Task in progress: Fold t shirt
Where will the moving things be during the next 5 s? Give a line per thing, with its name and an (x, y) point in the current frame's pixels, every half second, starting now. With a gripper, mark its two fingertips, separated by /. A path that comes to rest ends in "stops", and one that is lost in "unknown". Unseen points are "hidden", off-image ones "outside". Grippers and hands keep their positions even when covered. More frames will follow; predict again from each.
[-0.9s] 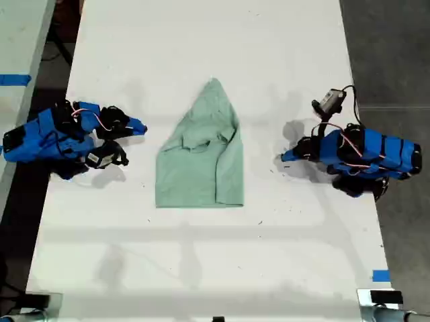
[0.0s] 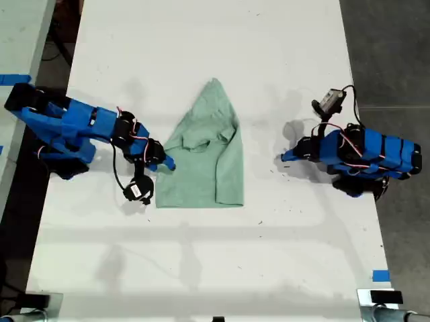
robot's left gripper: (162, 170)/(172, 169) (157, 174)/(168, 174) (165, 173)/(166, 173) (196, 164)/(196, 164) (205, 165)/(215, 166) (174, 144)/(178, 143) (145, 139)/(145, 139) (147, 134)/(147, 134) stops

